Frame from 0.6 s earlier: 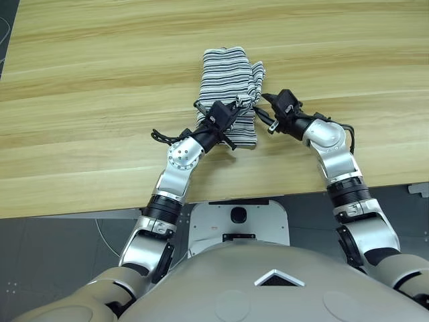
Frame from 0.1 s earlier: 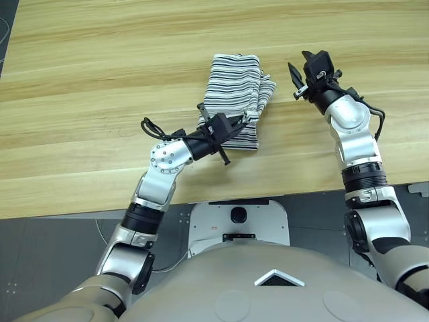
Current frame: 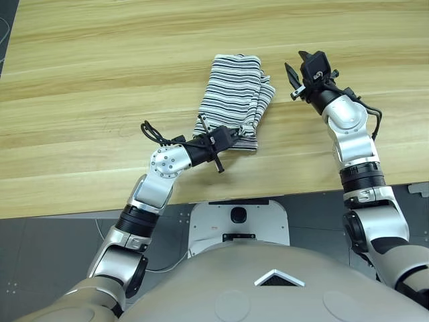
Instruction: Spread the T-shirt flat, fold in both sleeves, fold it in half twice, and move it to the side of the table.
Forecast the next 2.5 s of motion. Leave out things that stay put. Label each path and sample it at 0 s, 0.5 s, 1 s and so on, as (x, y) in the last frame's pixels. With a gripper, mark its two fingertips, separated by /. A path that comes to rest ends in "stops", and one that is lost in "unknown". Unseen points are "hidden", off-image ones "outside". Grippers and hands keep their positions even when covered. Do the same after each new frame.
black-and-white striped T-shirt: (233, 103) (233, 103) (233, 103) (239, 100) (302, 73) (370, 74)
left gripper: (241, 130)/(243, 134) (249, 117)/(260, 136) (259, 102)/(271, 130) (227, 64)/(245, 94) (147, 17)/(173, 26) (123, 19)/(147, 20)
right gripper: (285, 62)/(298, 51) (269, 62)/(282, 49) (231, 91)/(239, 77) (233, 121)/(234, 105) (302, 89)/(302, 82) (377, 86)/(375, 82)

